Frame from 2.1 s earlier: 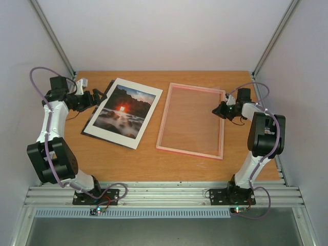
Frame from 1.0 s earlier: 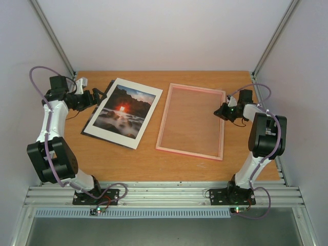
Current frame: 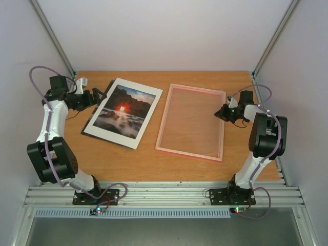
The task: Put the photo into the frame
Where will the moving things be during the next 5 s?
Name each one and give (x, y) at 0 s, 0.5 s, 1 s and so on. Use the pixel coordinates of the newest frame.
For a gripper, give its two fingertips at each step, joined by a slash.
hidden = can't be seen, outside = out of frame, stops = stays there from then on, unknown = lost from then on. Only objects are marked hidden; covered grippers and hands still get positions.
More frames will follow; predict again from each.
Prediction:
robot's right gripper: (216, 114)/(216, 114) (216, 115)/(216, 115) (216, 115)/(216, 115) (216, 115)/(216, 115) (215, 116)/(218, 116) (214, 116)/(225, 115) (220, 116)/(228, 114) (222, 131)/(227, 129) (221, 133)/(226, 131) (221, 138)/(228, 134) (221, 150)/(227, 145)

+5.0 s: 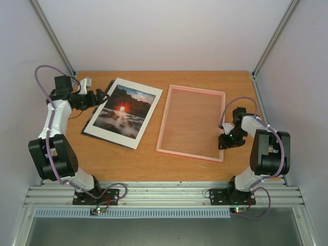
sunset photo: (121, 113) (121, 113) (121, 113) (121, 113) (121, 113) (121, 113) (121, 113) (121, 113) (121, 114) (120, 115) (118, 119)
robot's left gripper: (97, 101)/(110, 97) (99, 106)/(113, 104) (127, 132)/(135, 148) (130, 145)/(132, 160) (137, 142)/(138, 150) (139, 142)/(139, 142) (134, 144)/(135, 156) (140, 139)/(140, 150) (138, 142)/(138, 143) (140, 134)/(140, 134) (140, 131)/(140, 131)
robot's right gripper: (221, 150)/(227, 145) (222, 141)/(229, 136) (219, 124)/(226, 120) (218, 125)/(226, 121) (219, 125)/(227, 121) (219, 123)/(227, 119) (209, 120)/(216, 115) (209, 120)/(216, 115) (211, 120)/(217, 114) (202, 116)/(208, 109) (176, 123)/(178, 110)

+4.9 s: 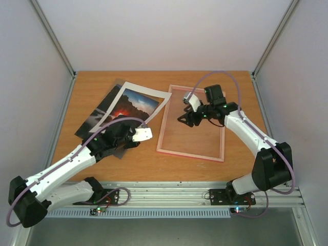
white mat border: (130, 110) (131, 110) (132, 110) (132, 106) (134, 100) (149, 107) (165, 113) (180, 114) (188, 117) (192, 119) (195, 118)
robot's left gripper: (141, 131)/(141, 131) (138, 129)/(138, 129) (139, 130)/(139, 130) (126, 110)/(133, 125) (53, 50)/(84, 58) (57, 49)/(87, 55) (83, 67)/(107, 75) (97, 78)/(118, 88) (101, 81)/(121, 91) (102, 81)/(122, 92) (104, 82)/(123, 92)
robot's right gripper: (180, 121)/(183, 109) (160, 128)/(158, 115) (154, 123)/(152, 113) (147, 106)/(147, 106) (139, 99)/(139, 99) (154, 86)/(154, 86) (190, 100)/(190, 100) (209, 104)/(209, 104) (216, 110)/(216, 110) (219, 108)/(219, 108) (221, 107)/(221, 107)

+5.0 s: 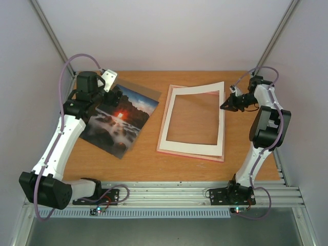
sunset photo: (118, 119) (118, 119) (118, 119) (118, 119) (118, 119) (118, 119) (118, 119) (118, 119) (119, 117) (121, 115) (124, 115)
robot's left gripper: (104, 82)/(123, 92) (105, 82)/(123, 93) (105, 82)/(124, 93) (105, 82)/(124, 93) (106, 86)/(125, 97) (107, 119)/(120, 133) (110, 144)/(115, 163) (115, 144)/(115, 160) (122, 146)/(122, 154) (124, 141)/(124, 141) (126, 132)/(126, 132)
robot's right gripper: (221, 107)/(221, 107) (222, 106)/(222, 106) (219, 112)/(219, 112) (218, 112)/(224, 112) (221, 112)/(226, 111) (208, 110)/(214, 108) (199, 114)/(204, 110) (198, 114)/(203, 111) (199, 114)/(204, 111) (195, 112)/(200, 107) (165, 122)/(165, 108)

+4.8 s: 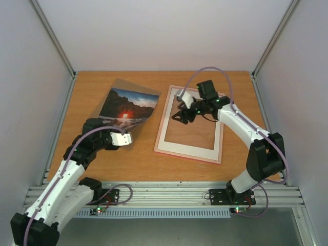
sunset photo: (124, 114) (125, 116) (126, 117) (125, 110) (113, 88) (141, 105) (168, 115) (183, 118) (189, 120) stops
robot's left gripper: (125, 133)/(125, 133) (125, 136)/(125, 136) (124, 136)/(124, 136) (97, 92)/(114, 108) (39, 56)/(72, 61) (49, 61)/(79, 64) (69, 70)/(94, 75) (87, 76)/(110, 83) (89, 77)/(111, 84) stops
robot's right gripper: (175, 119)/(177, 106) (154, 132)/(150, 119) (144, 128)/(142, 122) (140, 116)/(140, 116) (131, 90)/(131, 90) (169, 96)/(169, 96) (193, 103)/(193, 103) (210, 107)/(210, 107) (216, 109)/(216, 109) stops

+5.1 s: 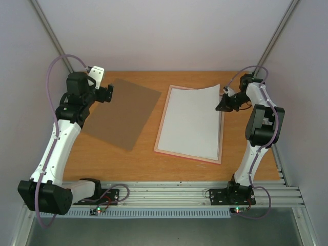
pink wooden picture frame: (192, 124) (192, 124) (192, 124) (192, 124) (192, 124) (194, 123) (203, 123) (213, 122) stops
sunset photo: (192, 121) (192, 122) (192, 123) (192, 123) (192, 123) (194, 123) (203, 123) (213, 122) stops
brown backing board: (122, 113) (122, 113) (122, 113) (122, 113) (122, 113) (122, 113) (123, 113) (129, 114) (133, 114) (136, 113) (141, 112)
robot's left gripper: (91, 78)/(113, 86) (92, 79)/(113, 87) (93, 82)/(114, 91) (103, 111)/(119, 119) (92, 117)/(109, 118) (85, 109)/(100, 107) (85, 109)/(99, 106) (98, 121)/(108, 119) (102, 126)/(113, 123) (107, 119)/(115, 116) (114, 119)/(120, 118)
robot's right gripper: (217, 109)/(217, 109) (215, 111)/(219, 110) (218, 109)/(225, 107) (193, 111)/(200, 105) (152, 129)/(157, 120) (143, 133)/(150, 123) (161, 136)/(168, 128) (163, 134)/(171, 128) (160, 122)/(169, 120) (153, 119)/(162, 119) (159, 119)/(165, 120)

